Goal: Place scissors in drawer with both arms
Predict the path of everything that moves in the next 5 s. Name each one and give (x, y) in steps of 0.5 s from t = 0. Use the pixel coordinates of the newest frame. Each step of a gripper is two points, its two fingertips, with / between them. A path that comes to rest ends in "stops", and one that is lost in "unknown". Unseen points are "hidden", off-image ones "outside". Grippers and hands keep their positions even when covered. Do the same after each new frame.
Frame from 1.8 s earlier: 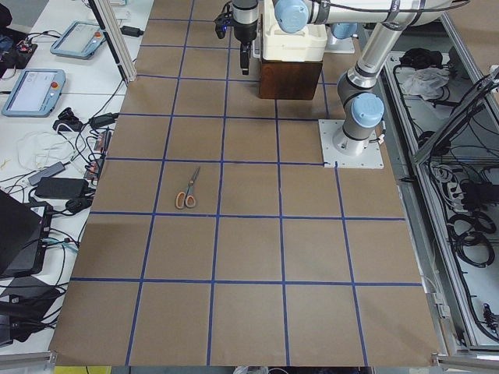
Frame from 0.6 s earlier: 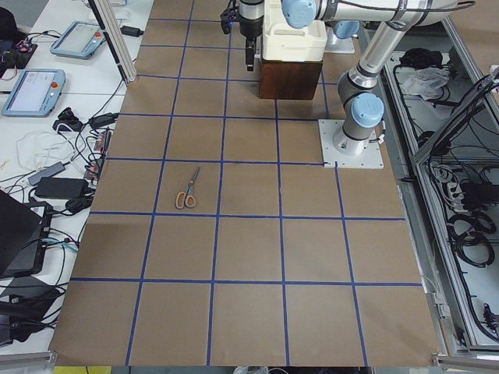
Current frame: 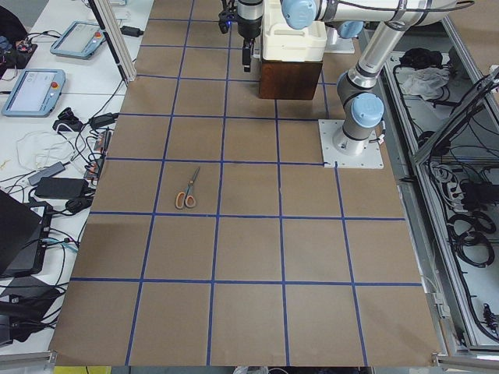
robot's left gripper: (246, 74)/(250, 58) (235, 96)/(250, 81) (219, 125)/(239, 114) (202, 149)/(225, 142) (191, 170)/(214, 166) (186, 178)/(208, 176) (178, 185)/(200, 184) (176, 186)/(197, 187) (180, 188)/(195, 189) (183, 189)/(191, 190) (181, 185)/(188, 186)
robot's right gripper: (242, 19)/(226, 13) (247, 26)/(229, 26) (248, 32)/(231, 35) (253, 38)/(235, 42) (254, 41)/(237, 46) (257, 44)/(240, 49) (257, 46)/(240, 51) (258, 46)/(241, 52) (257, 48)/(241, 53) stops

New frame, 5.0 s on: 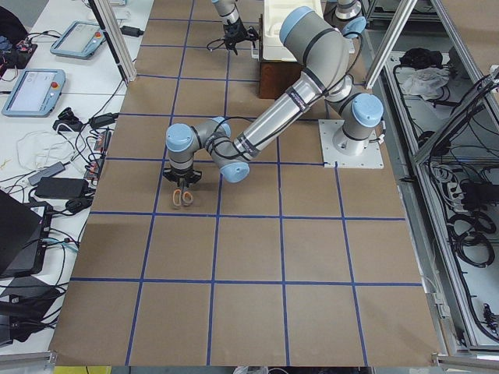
orange-handled scissors: (184, 189) (184, 174) (185, 149) (186, 128) (188, 123) stops
wooden drawer with white handle: (278, 51) (276, 51) (271, 51) (266, 51) (262, 51) (258, 52) (254, 52) (250, 52) (247, 52) (245, 52) (242, 52)
robot's left gripper: (181, 185)/(188, 186) (181, 169)/(189, 169) (182, 140)/(190, 142) (182, 125)/(190, 126) (185, 120)/(194, 121) stops
robot's right gripper: (255, 50)/(238, 56) (252, 51)/(235, 56) (249, 51)/(232, 56) (243, 52)/(226, 56) (239, 53)/(222, 57) (236, 53)/(219, 57) (231, 52)/(215, 56) (229, 53)/(212, 57) (225, 55)/(208, 59) (221, 54)/(204, 57) (219, 54)/(202, 57)

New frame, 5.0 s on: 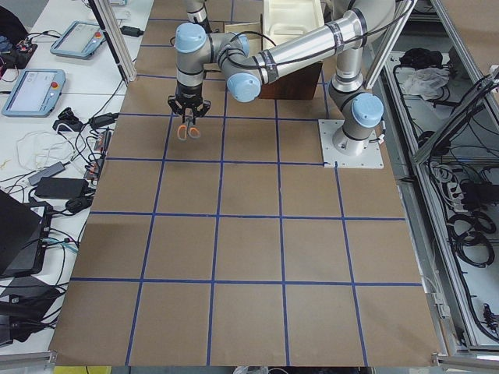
orange-handled scissors: (189, 124) (189, 122) (191, 111) (194, 98) (199, 82) (212, 60) (229, 47) (236, 46) (238, 48) (241, 52) (240, 59)
robot's left gripper: (186, 123)/(194, 124) (185, 121)/(194, 122) (185, 109)/(193, 111) (190, 95)/(199, 96) (196, 82)/(203, 83) (208, 61)/(215, 62) (224, 46)/(231, 47) (235, 48)/(242, 48) (237, 50)/(244, 50) (236, 50)/(245, 50) (228, 42)/(247, 41)
robot's right gripper: (219, 54)/(202, 57) (218, 53)/(201, 56) (218, 53)/(201, 55) (216, 46)/(198, 48) (219, 16)/(201, 14) outside outside outside outside stops

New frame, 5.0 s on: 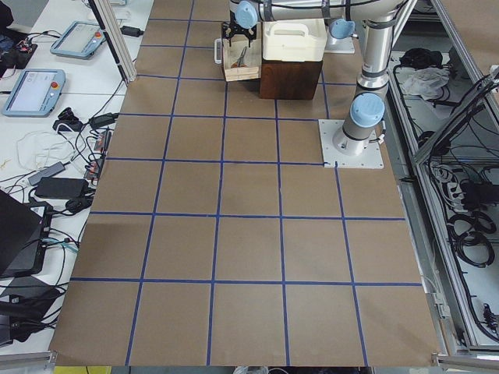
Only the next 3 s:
robot's left gripper: (228, 42)/(247, 42) (212, 37)/(229, 30) (203, 52)/(213, 39) (214, 75)/(214, 59) (223, 81)/(221, 64) (230, 68)/(228, 52) (236, 68)/(233, 52)

